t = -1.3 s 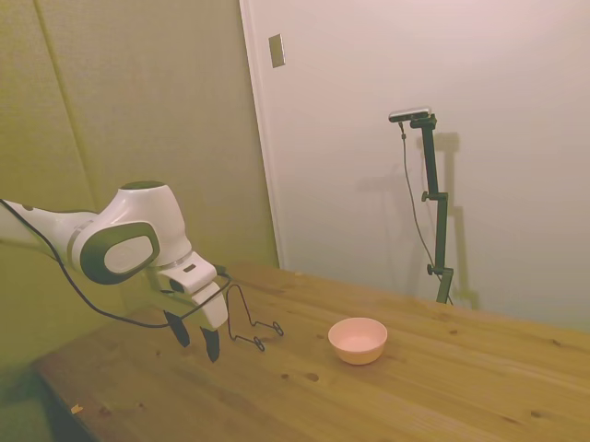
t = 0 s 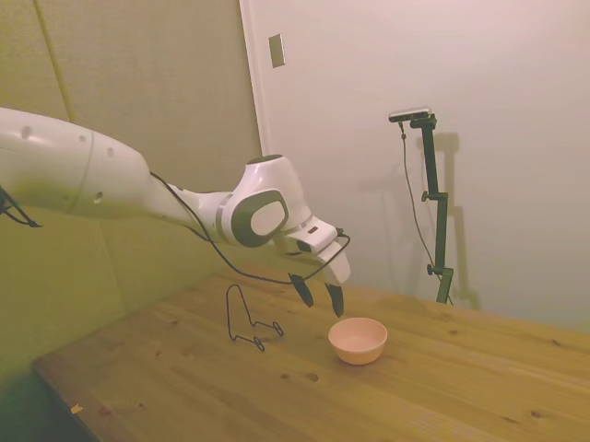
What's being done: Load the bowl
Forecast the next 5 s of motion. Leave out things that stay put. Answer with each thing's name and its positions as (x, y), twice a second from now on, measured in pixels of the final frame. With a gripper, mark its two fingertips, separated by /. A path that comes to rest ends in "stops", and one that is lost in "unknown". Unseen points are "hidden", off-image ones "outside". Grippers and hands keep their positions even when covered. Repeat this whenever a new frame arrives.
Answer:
pink bowl: (358, 341) (358, 341) (358, 341) (359, 341) (365, 344) (358, 335) (300, 296) (273, 298) (255, 300) (251, 305) (252, 310)
robot gripper: (311, 307)/(339, 318) (320, 316)/(346, 328) (329, 324)/(353, 337) (338, 332)/(358, 345) (345, 336)/(354, 344) (337, 325)/(341, 329) (278, 287)/(281, 291) (254, 283)/(257, 287) (237, 283)/(240, 286) (234, 287)/(237, 290) (234, 291)/(238, 294)

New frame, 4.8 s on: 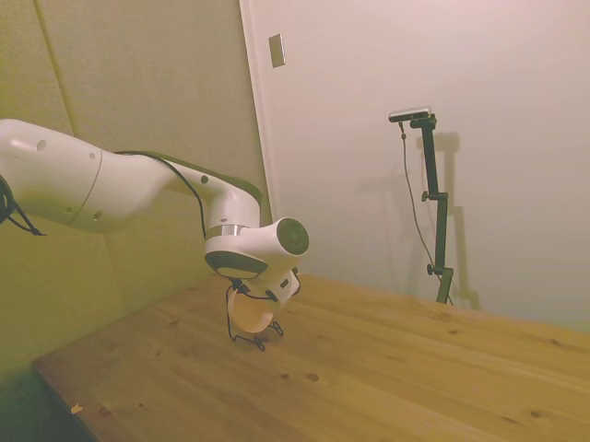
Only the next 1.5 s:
robot gripper: (234, 289)/(238, 292) (234, 292)/(239, 295) (234, 287)/(246, 297) (239, 284)/(262, 304)

